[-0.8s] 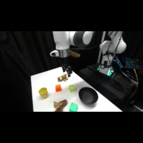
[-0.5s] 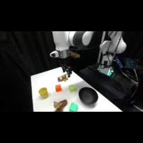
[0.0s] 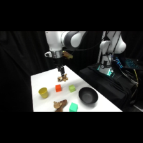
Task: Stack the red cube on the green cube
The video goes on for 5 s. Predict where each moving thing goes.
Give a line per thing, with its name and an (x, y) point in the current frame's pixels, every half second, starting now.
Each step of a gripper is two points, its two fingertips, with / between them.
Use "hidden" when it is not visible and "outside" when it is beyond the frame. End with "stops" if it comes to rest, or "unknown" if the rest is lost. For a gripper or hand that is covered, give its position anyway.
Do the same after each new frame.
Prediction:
gripper: (59, 71)/(63, 76) (55, 74)/(57, 79) (55, 77)/(56, 83) (56, 81)/(56, 87) (58, 83)/(59, 89) (58, 83)/(58, 89) (59, 84)/(59, 91) (59, 84)/(59, 90) (58, 85)/(58, 90) (58, 86)/(58, 89) (59, 83)/(59, 87)

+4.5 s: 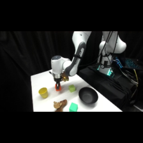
red cube: (58, 87) (59, 88) (61, 89) (62, 90) (66, 94) (70, 98) (72, 101) (72, 104) (73, 105) stops
gripper: (58, 86)/(58, 89) (59, 83)/(59, 86) (59, 84)/(60, 88) (62, 88)/(64, 92) (65, 92)/(68, 97) (69, 96)/(72, 100) (70, 99)/(73, 104) (70, 102)/(74, 106) (70, 102)/(74, 108) (70, 101)/(78, 111) (70, 100)/(77, 109)

